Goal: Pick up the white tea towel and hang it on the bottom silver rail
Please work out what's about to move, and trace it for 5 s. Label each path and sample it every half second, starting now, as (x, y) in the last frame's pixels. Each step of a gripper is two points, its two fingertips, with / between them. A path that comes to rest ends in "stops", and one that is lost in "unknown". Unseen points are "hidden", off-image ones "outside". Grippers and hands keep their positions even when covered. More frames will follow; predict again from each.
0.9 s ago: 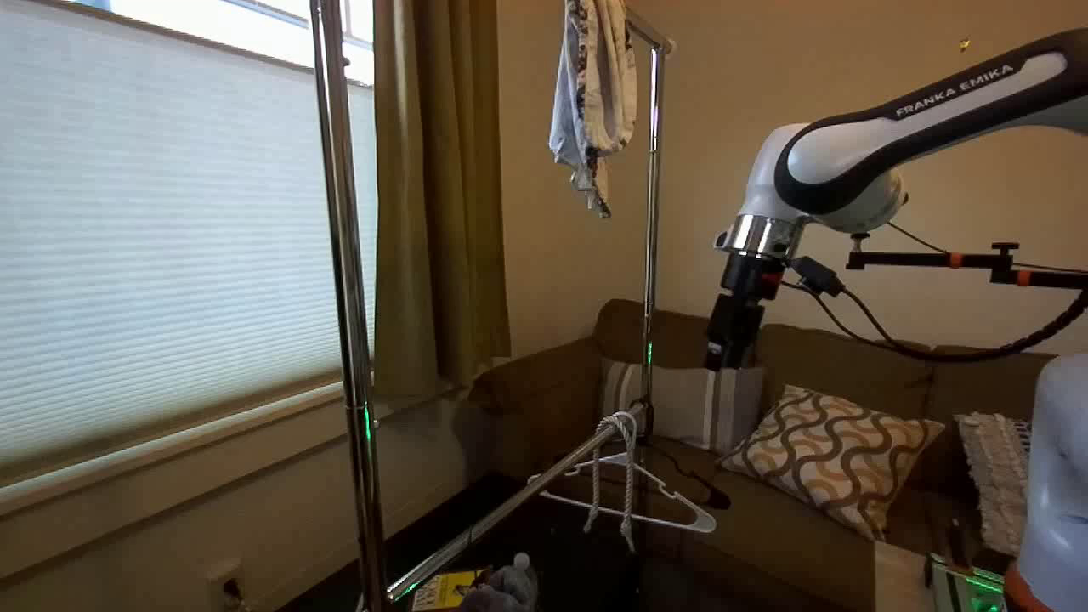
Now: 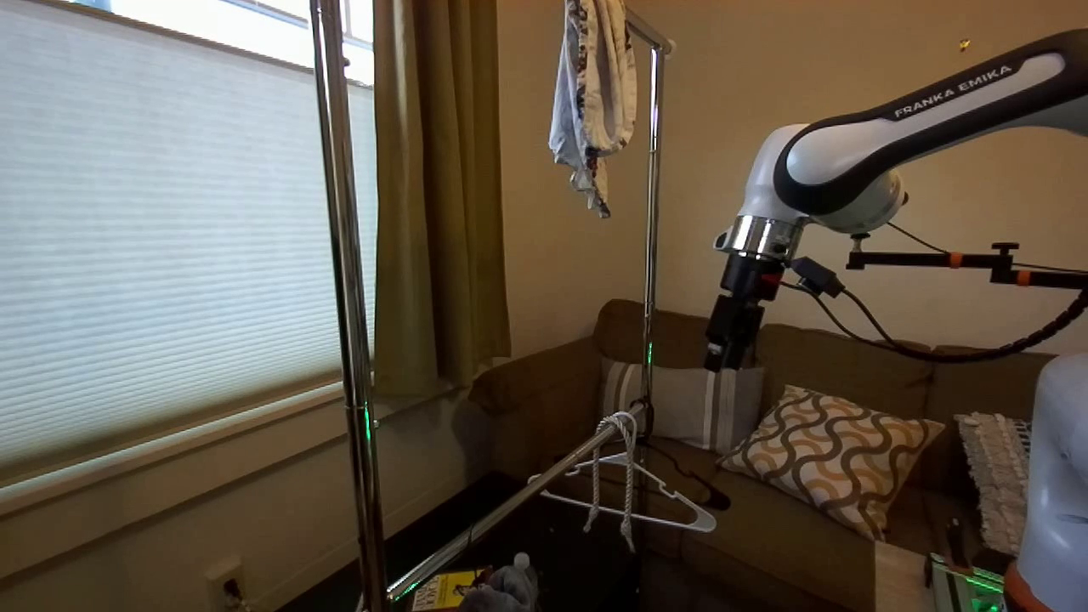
white patterned tea towel: (593, 92) (593, 92) (593, 92) (593, 92) (593, 92) (593, 92) (591, 92) (588, 92) (597, 101) (609, 215) (590, 407)
gripper: (731, 369)/(713, 372) (728, 368)/(710, 371) (674, 283)/(652, 274) (654, 220)/(632, 206) (655, 172)/(633, 155) (644, 143)/(620, 126) (613, 150)/(596, 141) (605, 142)/(603, 142) (607, 181)/(607, 181) (637, 324)/(636, 324) (630, 284)/(629, 284)

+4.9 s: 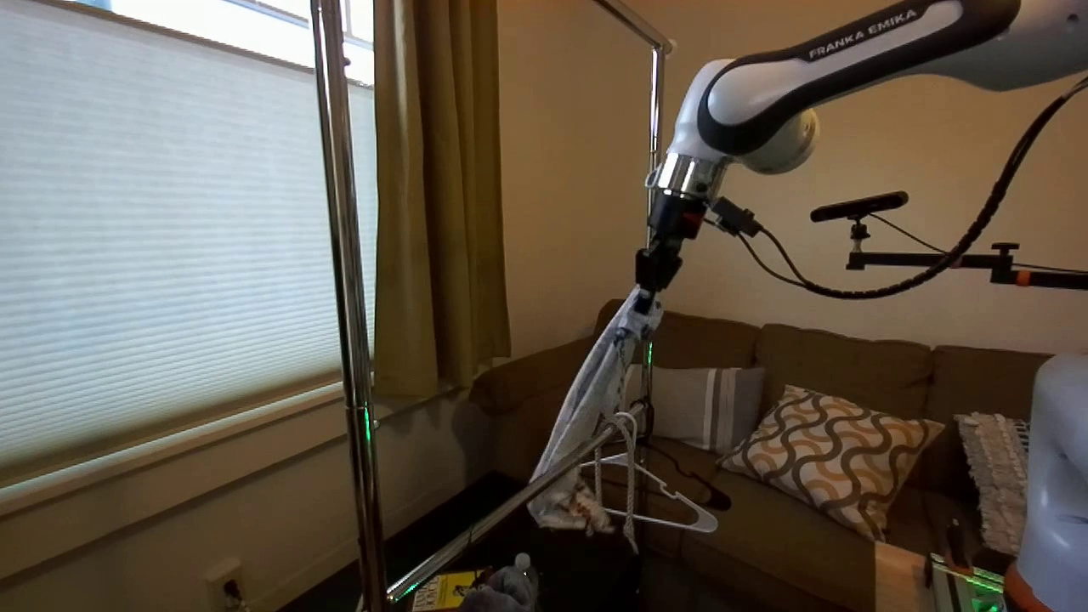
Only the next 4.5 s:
white patterned tea towel: (588, 420) (592, 372) (553, 335) (504, 306) (507, 321) (546, 377) (592, 443) (586, 459) (614, 485) (628, 495)
gripper: (644, 315)/(643, 315) (620, 224)/(619, 224) (570, 193)/(569, 193) (524, 131)/(522, 130) (510, 156)/(508, 155) (548, 256)/(547, 256) (635, 331)/(634, 331) (647, 348)/(645, 348) (701, 470)/(700, 470) (761, 534)/(760, 535)

